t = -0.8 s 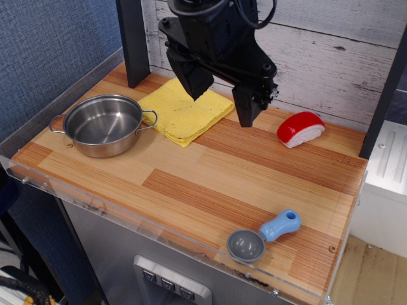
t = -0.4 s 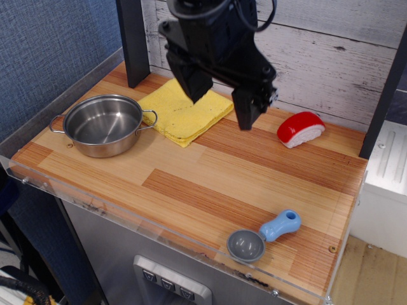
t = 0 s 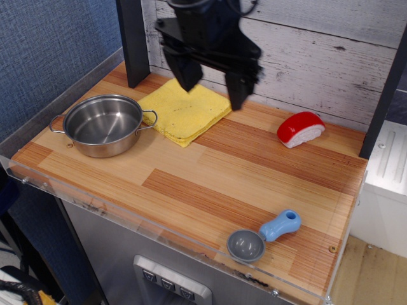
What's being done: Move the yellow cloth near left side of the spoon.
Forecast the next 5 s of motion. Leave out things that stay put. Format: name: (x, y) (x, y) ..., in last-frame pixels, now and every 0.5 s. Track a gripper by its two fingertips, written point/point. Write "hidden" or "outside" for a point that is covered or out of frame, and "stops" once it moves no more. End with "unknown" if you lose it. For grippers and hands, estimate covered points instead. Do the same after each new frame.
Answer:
yellow cloth: (185, 111) (185, 111) (185, 111) (185, 111) (187, 112) (191, 115) (196, 118) (236, 141) (247, 176) (234, 207) (220, 212)
red and white toy sushi: (301, 129) (301, 129) (301, 129) (301, 129) (301, 129) (301, 129) (301, 129) (313, 137) (318, 139) stops
black robot gripper: (188, 91)/(237, 110) (159, 80)/(205, 91) (144, 78)/(187, 84) (151, 90)/(191, 93) (163, 99)/(201, 103) (170, 104)/(208, 108) (177, 109)/(215, 113) (218, 128)/(257, 137) (230, 158)/(270, 174) (218, 186)/(258, 206) (202, 191)/(243, 210)

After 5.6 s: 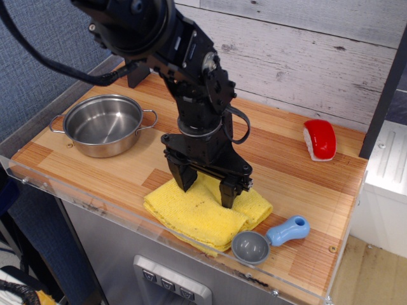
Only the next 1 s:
black robot gripper: (185, 191)/(227, 208) (183, 146)/(230, 161) (181, 101)/(234, 115)

